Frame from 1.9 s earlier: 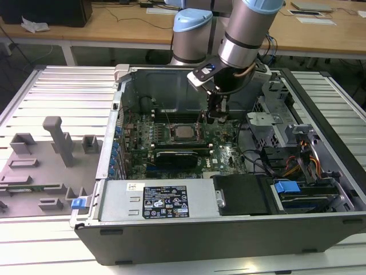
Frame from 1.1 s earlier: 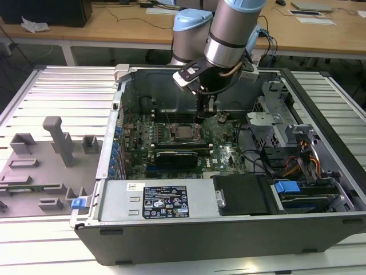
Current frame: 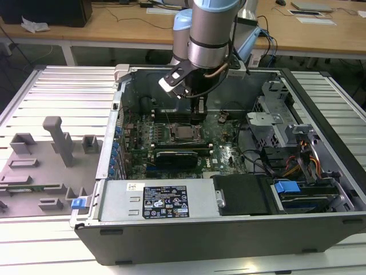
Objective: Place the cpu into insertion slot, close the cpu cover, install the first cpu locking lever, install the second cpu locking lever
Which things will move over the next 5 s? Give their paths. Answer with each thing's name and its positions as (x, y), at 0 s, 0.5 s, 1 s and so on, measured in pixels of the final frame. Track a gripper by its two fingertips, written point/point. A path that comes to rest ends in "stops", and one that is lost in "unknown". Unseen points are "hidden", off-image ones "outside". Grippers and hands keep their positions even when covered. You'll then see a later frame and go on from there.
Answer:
gripper: (195, 124)/(195, 124) (189, 125)/(189, 125) (188, 127)/(188, 126) stops

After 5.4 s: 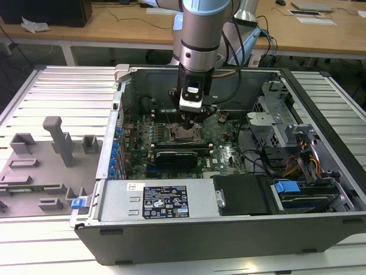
gripper: (188, 128)/(188, 128) (188, 128)/(188, 128) (188, 128)/(188, 128) (189, 128)/(188, 128) (189, 129)/(189, 129) (189, 129)/(189, 129) (190, 129)/(190, 129) (190, 130)/(189, 130) (186, 131)/(186, 131) (182, 133)/(182, 133) (180, 133)/(180, 133)

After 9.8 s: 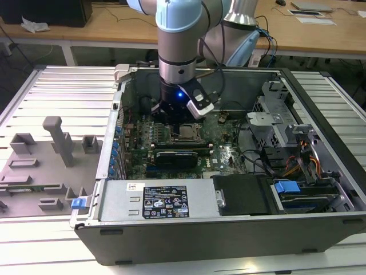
gripper: (176, 133)/(176, 133) (177, 133)/(177, 133) (177, 131)/(177, 131) (185, 131)/(185, 131) (187, 130)/(186, 130) (187, 125)/(187, 125) (187, 124)/(187, 124) (187, 124)/(187, 124) (187, 124)/(187, 124) (181, 124)/(181, 124) (175, 124)/(175, 124)

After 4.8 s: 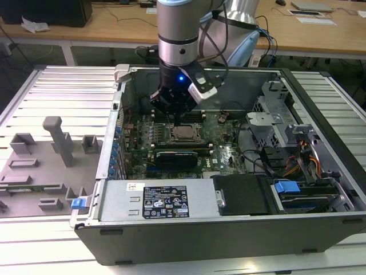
second metal cpu locking lever: (168, 117) (168, 117) (168, 117) (168, 117) (168, 117) (168, 117) (168, 117) (168, 117) (169, 117) (173, 118) (176, 118)
gripper: (177, 124)/(177, 124) (172, 124)/(172, 124) (166, 124)/(166, 124) (165, 123)/(165, 123) (165, 121)/(165, 121) (163, 118)/(163, 118) (161, 115)/(161, 115) (160, 111)/(160, 111) (160, 111)/(160, 111) (160, 110)/(160, 110) (163, 110)/(163, 110)

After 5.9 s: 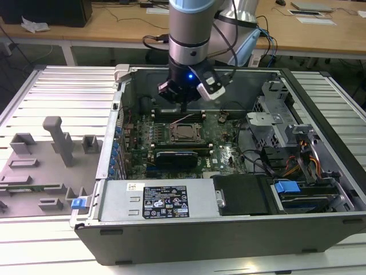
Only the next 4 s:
gripper: (183, 110)/(182, 110) (184, 110)/(184, 110) (186, 110)/(186, 111) (186, 111)/(186, 111) (186, 115)/(186, 115) stops

